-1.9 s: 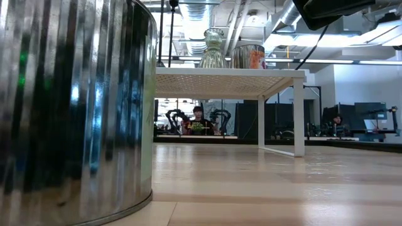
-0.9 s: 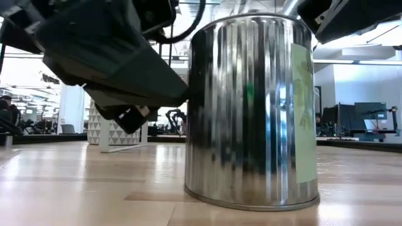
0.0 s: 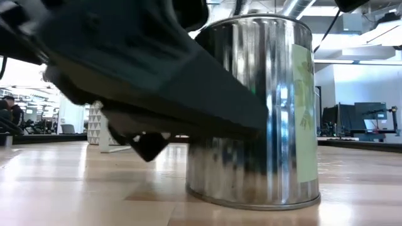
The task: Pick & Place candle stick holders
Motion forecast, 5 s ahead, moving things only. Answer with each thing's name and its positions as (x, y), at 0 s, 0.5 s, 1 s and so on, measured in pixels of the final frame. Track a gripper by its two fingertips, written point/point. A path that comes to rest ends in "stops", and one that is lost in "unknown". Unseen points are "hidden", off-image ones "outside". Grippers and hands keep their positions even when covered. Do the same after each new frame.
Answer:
silver scented candle tin with green label: (253, 112) (271, 116) (288, 120) (299, 123) (299, 123) (299, 123) (298, 123) (304, 124) (323, 116) (318, 96) (292, 70)
robot's left gripper: (247, 119)/(247, 119) (280, 133)/(280, 133) (251, 103)/(251, 103) outside (113, 23)/(113, 23) (111, 17)/(111, 17) (112, 14)/(112, 14) stops
robot's right gripper: outside outside outside (332, 8)/(332, 8) (335, 47)/(315, 56) (340, 74)/(321, 80) (335, 99)/(319, 101) (324, 102)/(324, 103) (331, 86)/(331, 86) (325, 36)/(325, 36) outside

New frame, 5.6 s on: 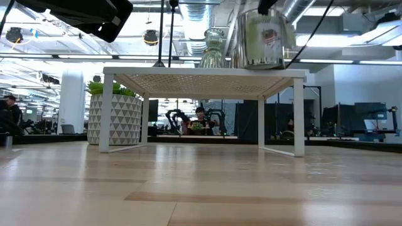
silver scented candle tin with green label: (261, 40) (259, 46) (258, 50) stops
robot's left gripper: (113, 13)/(113, 13) (113, 13)/(113, 13) (113, 13)/(113, 13) (113, 13)/(113, 13) (113, 13)/(113, 13) (113, 13)/(113, 13) (142, 12)/(142, 12) (202, 1)/(202, 1) outside outside outside
robot's right gripper: (261, 11)/(261, 11) (258, 24)/(258, 24) (258, 28)/(258, 28) (260, 28)/(258, 30) outside outside outside outside outside outside outside

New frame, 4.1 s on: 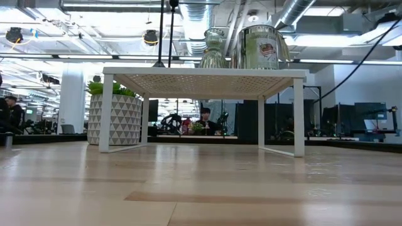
robot's left gripper: outside outside outside outside outside (83, 24)/(82, 23) (84, 57)/(84, 56) stops

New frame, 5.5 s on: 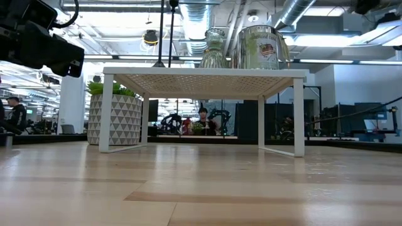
robot's right gripper: outside outside (350, 6)/(350, 6) (355, 26)/(355, 26) (353, 35)/(353, 35) stops

